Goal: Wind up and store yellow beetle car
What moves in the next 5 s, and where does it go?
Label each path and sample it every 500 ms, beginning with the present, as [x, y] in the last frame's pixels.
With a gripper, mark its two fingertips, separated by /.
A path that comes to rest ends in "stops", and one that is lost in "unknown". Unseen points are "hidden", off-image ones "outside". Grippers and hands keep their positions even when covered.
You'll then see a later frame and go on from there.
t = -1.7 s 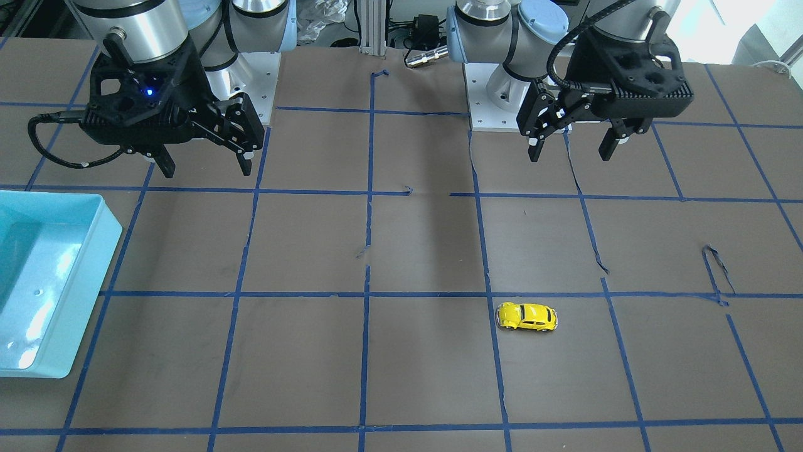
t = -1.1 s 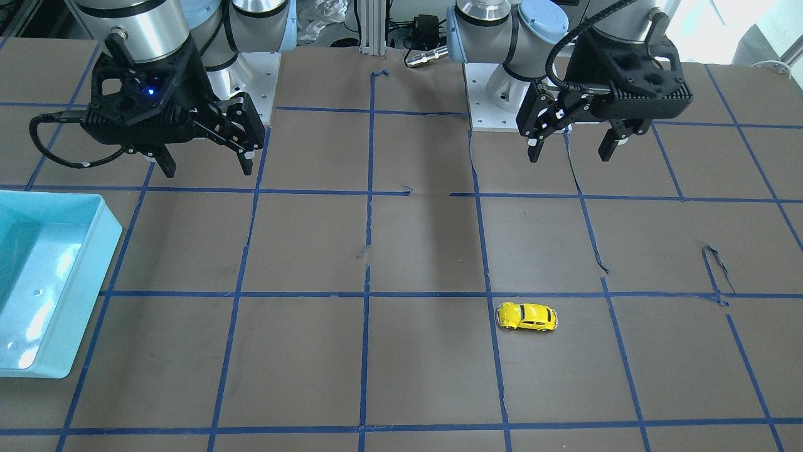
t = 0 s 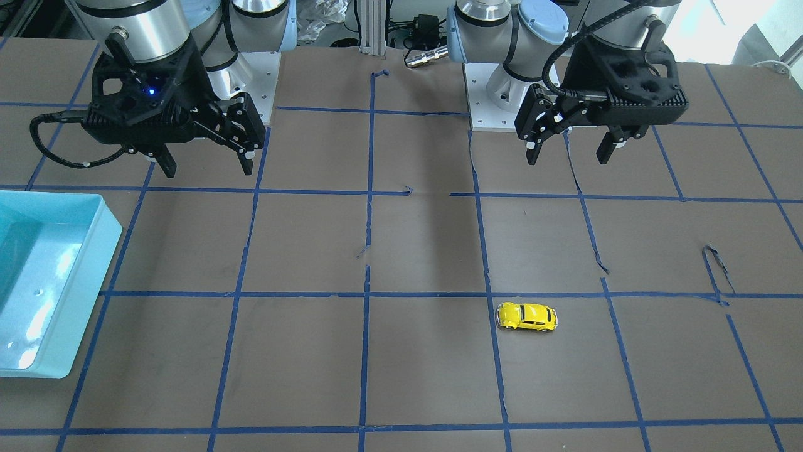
robot's left gripper: [596, 160]/[532, 161] [596, 161]/[532, 161] [597, 160]/[533, 161] [598, 161]/[534, 162] [597, 172]/[532, 165] [567, 226]/[516, 193] [549, 282]/[523, 238] [542, 321]/[533, 279] [534, 329]/[528, 289] [530, 327]/[525, 289] [528, 327]/[525, 300]

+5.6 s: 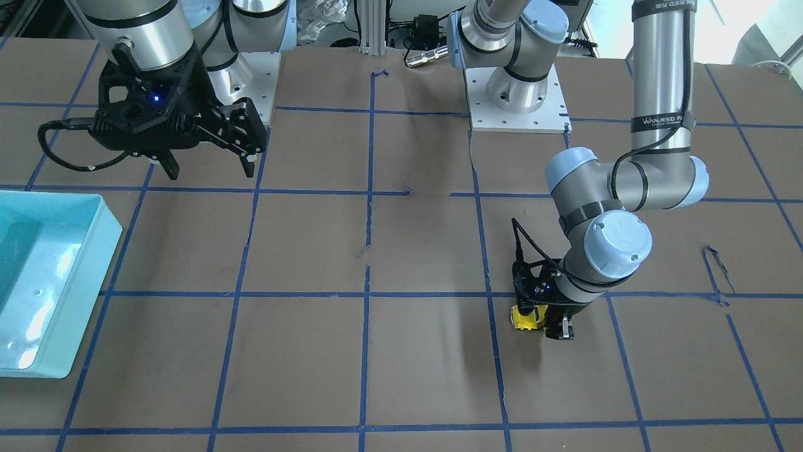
yellow beetle toy car: [541, 318] [559, 318] [563, 315] [544, 311] [463, 310] [342, 308] [205, 308] [164, 308] stops
robot's left gripper: [543, 326]/[539, 305] [566, 326]/[561, 305] [585, 321]/[580, 300] [595, 330]/[584, 289] [595, 333]/[581, 289] [561, 310]/[530, 263] [535, 252]/[479, 217] [559, 191]/[490, 180] [600, 181]/[534, 179] stops
robot's right gripper: [252, 173]/[184, 175] [251, 172]/[183, 175] [251, 172]/[184, 175] [252, 172]/[184, 175] [252, 172]/[184, 175] [252, 172]/[184, 175] [252, 172]/[184, 175] [252, 172]/[184, 175] [252, 172]/[185, 175] [252, 173]/[185, 176] [246, 189]/[180, 199]

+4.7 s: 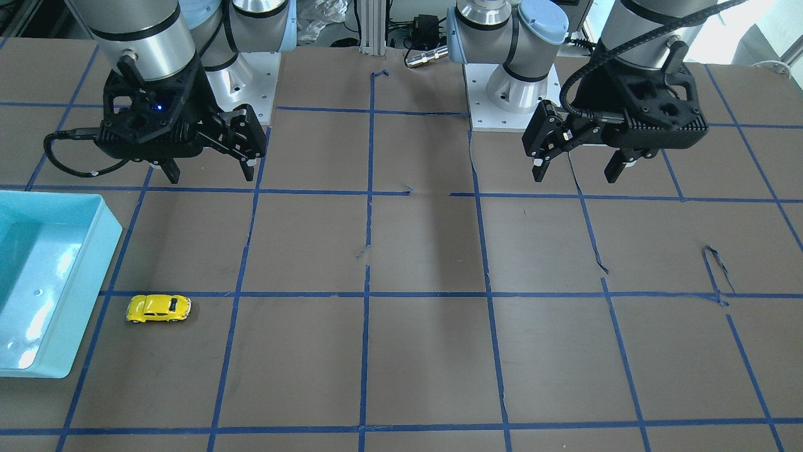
yellow beetle toy car: [158, 308] [158, 308] [158, 308] [158, 308] [158, 308] [158, 308] [158, 308] [158, 308] [158, 308] [155, 307] [136, 301]
robot's right gripper: [251, 176]/[185, 180] [228, 201]/[163, 218] [175, 237]/[118, 265] [168, 261]/[121, 295] [181, 270]/[140, 303] [180, 272]/[154, 313] [175, 286]/[161, 329] [171, 287]/[160, 330] [169, 288]/[159, 329] [170, 295]/[163, 325] [165, 299]/[160, 320]

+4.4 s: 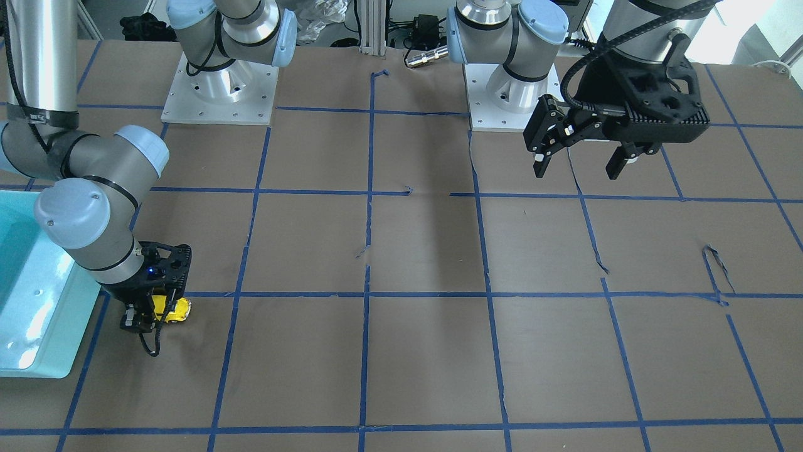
yellow beetle toy car: [158, 308] [138, 302] [119, 296] [51, 280] [8, 266] [22, 268] [42, 270] stops
robot's right gripper: [170, 295]/[163, 325] [167, 300]/[162, 321] [142, 288]/[135, 311] [64, 268]/[53, 294] [10, 250]/outside [27, 257]/[17, 279] [61, 262]/[52, 283] [66, 261]/[57, 283] [37, 234]/[14, 279] outside outside

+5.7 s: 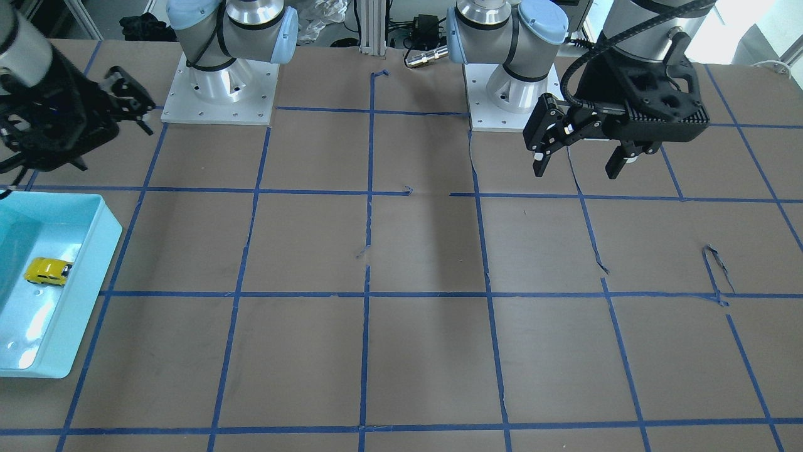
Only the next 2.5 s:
robot's right gripper: [151, 133]/[91, 165] [232, 148]/[170, 158] [208, 171]/[140, 170] [185, 196]/[114, 191] [195, 175]/[126, 170] [214, 160]/[146, 157]

